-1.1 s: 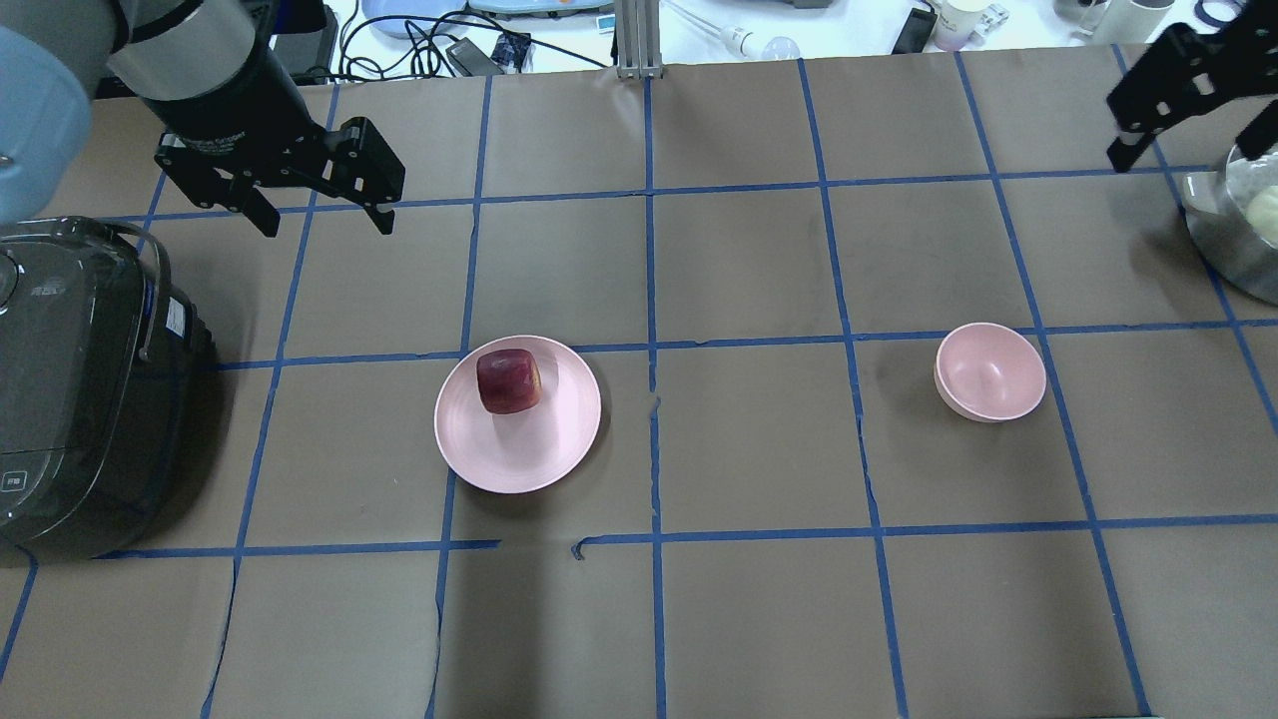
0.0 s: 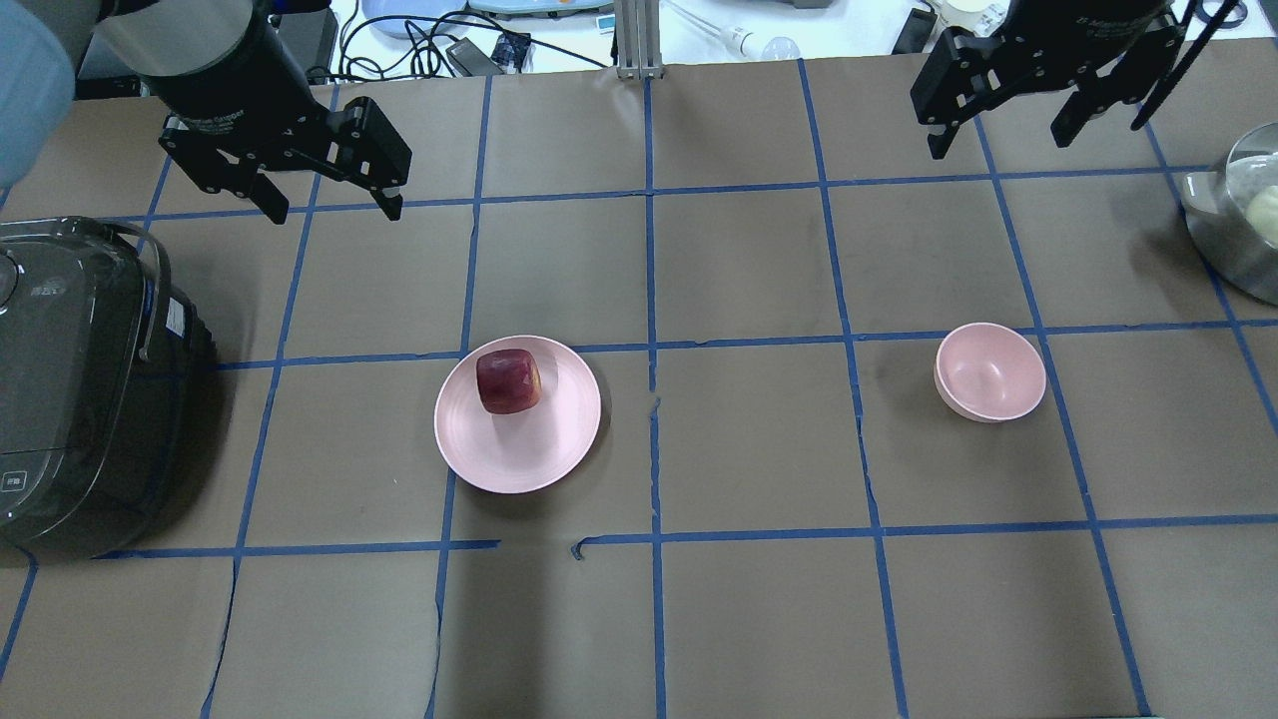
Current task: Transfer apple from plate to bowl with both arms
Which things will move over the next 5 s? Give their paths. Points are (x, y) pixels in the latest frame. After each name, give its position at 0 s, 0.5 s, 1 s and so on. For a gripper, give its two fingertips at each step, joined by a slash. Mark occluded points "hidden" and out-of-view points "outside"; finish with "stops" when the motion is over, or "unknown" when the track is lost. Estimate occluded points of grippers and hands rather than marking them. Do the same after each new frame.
small pink bowl: (990, 372) (990, 372) (990, 372) (990, 372) (990, 372) (990, 372) (990, 372) (990, 372) (989, 372) (972, 372) (827, 373)
robot's left gripper: (290, 217)/(394, 211) (289, 215)/(393, 210) (293, 218)/(396, 212) (286, 210)/(390, 204) (325, 226)/(422, 213) (414, 299)/(495, 285) (445, 341)/(520, 330) (468, 368)/(538, 355) (481, 380)/(549, 367) (495, 379)/(550, 370) (498, 363)/(548, 356)
robot's right gripper: (935, 148)/(1049, 139) (934, 149)/(1047, 140) (932, 149)/(1044, 140) (933, 149)/(1045, 140) (958, 152)/(1067, 144) (1080, 209)/(1172, 201) (1053, 291)/(1132, 286) (1002, 367)/(1067, 363) (1020, 377)/(1032, 377) (1010, 376)/(1015, 375) (873, 380)/(877, 380)

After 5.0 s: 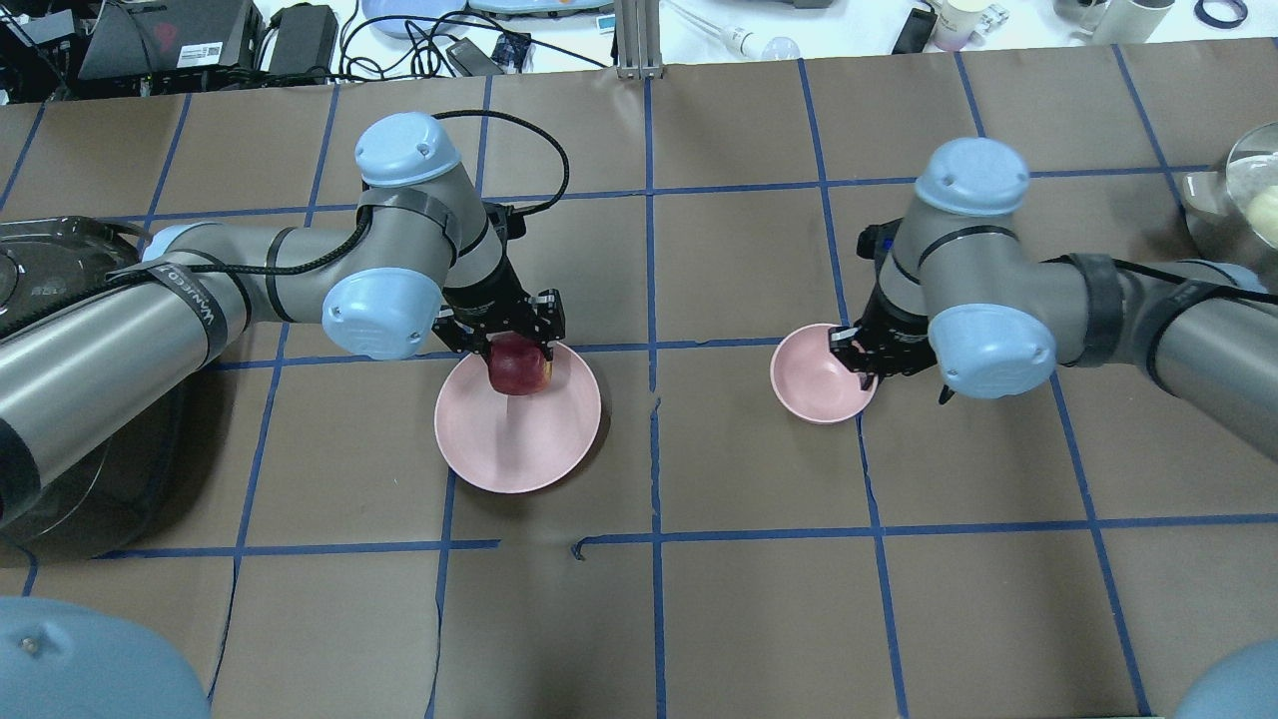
dark red apple: (517, 364) (537, 331) (602, 338) (673, 350) (731, 362) (768, 375) (770, 383) stops
small pink bowl: (823, 373) (758, 388) stops
robot's left gripper: (497, 362)/(548, 355) (509, 326)/(562, 318) (572, 333)/(625, 321) (644, 352)/(700, 339) (716, 356)/(771, 337) (741, 375)/(793, 353) (732, 386)/(794, 362) (653, 319)/(725, 290) (454, 255)/(536, 238) (322, 181)/(428, 165) (284, 194)/(393, 179)
robot's right gripper: (869, 381)/(874, 381) (798, 399)/(802, 400) (788, 376)/(829, 380) (818, 287)/(899, 290) (857, 195)/(963, 197) (868, 169)/(982, 172) (855, 143)/(966, 148) stops

